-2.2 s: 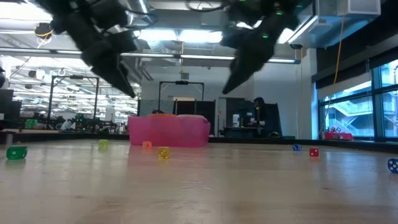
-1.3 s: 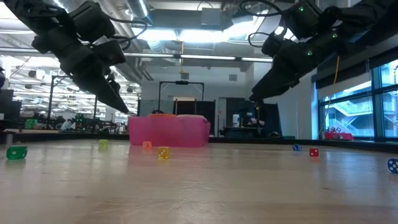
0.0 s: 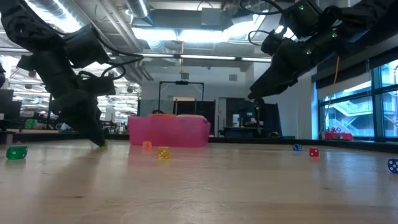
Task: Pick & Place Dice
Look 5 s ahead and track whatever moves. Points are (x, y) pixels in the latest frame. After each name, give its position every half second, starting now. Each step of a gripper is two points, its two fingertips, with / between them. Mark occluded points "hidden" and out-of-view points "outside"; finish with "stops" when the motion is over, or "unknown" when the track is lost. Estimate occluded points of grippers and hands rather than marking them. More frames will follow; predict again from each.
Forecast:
robot's left gripper: (105, 142)/(103, 143) (101, 147)/(100, 147) (122, 131)/(121, 131) (154, 96)/(154, 97) (151, 104)/(152, 105) (152, 122)/(153, 123) (155, 116)/(157, 117) (161, 86)/(160, 83) (159, 89)/(159, 88) stops
robot's right gripper: (251, 90)/(248, 98) (251, 90)/(248, 98) (251, 90)/(248, 98) (248, 93)/(250, 98) (248, 93)/(250, 99) (248, 93)/(250, 99) (248, 93)/(250, 99) (267, 116)/(271, 118) (290, 139)/(306, 140) (295, 151)/(304, 151) (294, 149)/(297, 149)

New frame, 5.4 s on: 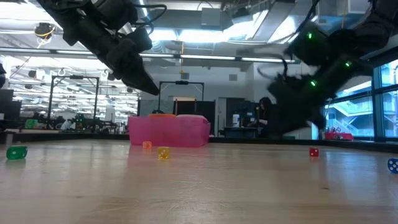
robot's left gripper: (157, 91)/(157, 90) (158, 79)/(158, 78) (156, 70)/(156, 69) (156, 70)/(156, 69) (156, 70)/(156, 69) (156, 70)/(156, 69) (156, 70)/(156, 69) (156, 70)/(156, 69) (156, 70)/(156, 69) (155, 79)/(154, 78) (149, 121)/(148, 122)
robot's right gripper: (272, 137)/(275, 138) (190, 96)/(192, 97) (175, 118)/(177, 118) (179, 121)/(183, 120) (184, 111)/(189, 107) (191, 119)/(194, 115) (196, 120)/(197, 114) (199, 118)/(197, 109) (199, 118)/(197, 108) (201, 119)/(199, 111) (227, 92)/(218, 98)

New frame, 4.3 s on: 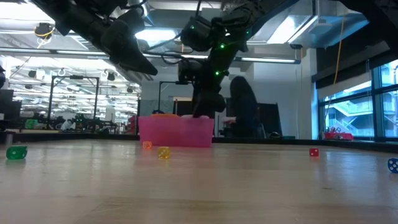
orange die: (147, 145) (147, 145) (147, 145) (148, 145) (148, 145) (152, 144) (152, 144) (152, 145) (168, 122) (180, 105) (173, 113)
robot's left gripper: (156, 71)/(156, 71) (151, 104)/(150, 104) (144, 136)/(144, 137) (144, 136)/(147, 136) (147, 135)/(150, 134) (147, 139)/(150, 139) (149, 135)/(153, 135) (149, 146)/(152, 146) (155, 139)/(156, 139) (178, 102)/(179, 102) (171, 111)/(173, 111)
robot's right gripper: (195, 117)/(193, 107) (204, 103)/(200, 101) (253, 67)/(236, 84) (267, 117)/(257, 121) (251, 90)/(250, 90) (248, 86)/(247, 87) stops

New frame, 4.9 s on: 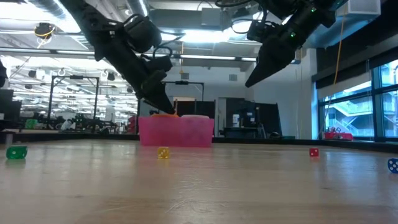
dark green die: (17, 152) (17, 152) (17, 152) (17, 152) (19, 152) (26, 151) hidden hidden hidden hidden hidden
robot's left gripper: (171, 111)/(172, 111) (175, 101)/(177, 100) (127, 90)/(121, 84) (60, 121)/(40, 116) (24, 156)/outside (25, 150)/(18, 151) (131, 119)/(129, 120) (180, 105)/(181, 105) (174, 123)/(174, 124) (171, 121)/(172, 123) (172, 111)/(171, 117)

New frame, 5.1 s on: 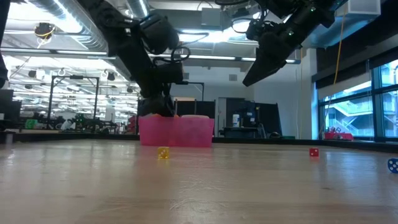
robot's left gripper: (173, 110)/(172, 117) (171, 111)/(170, 117) (178, 107)/(178, 113) (178, 82)/(177, 82) (176, 85)/(173, 85) (176, 85)/(173, 85) (175, 86)/(173, 86) (175, 86)/(173, 86) (169, 85)/(168, 88) stops
robot's right gripper: (244, 84)/(246, 85) (244, 84)/(246, 85) (246, 87)/(248, 89) (271, 101)/(270, 106) (325, 140)/(320, 144) (316, 147)/(311, 147) (318, 158)/(314, 155) (317, 158)/(315, 157) (246, 104)/(246, 105) (196, 83)/(198, 83) (191, 112)/(193, 110)

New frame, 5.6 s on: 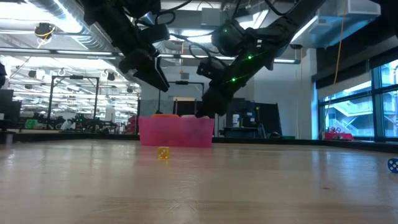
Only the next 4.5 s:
robot's left gripper: (167, 86)/(166, 88) (167, 86)/(166, 89) (168, 86)/(166, 88) (165, 85)/(158, 80) (163, 116)/(154, 114) (159, 155)/(151, 154) (161, 157)/(159, 158) (172, 109)/(172, 109) (162, 112)/(163, 112) (160, 114)/(162, 114)
robot's right gripper: (197, 115)/(201, 109) (198, 117)/(201, 111) (197, 117)/(199, 110) (218, 95)/(220, 87) (218, 95)/(221, 91) (217, 94)/(219, 90) (216, 94)/(220, 90) (216, 93)/(220, 90) (211, 90)/(215, 91) (208, 88)/(213, 88)

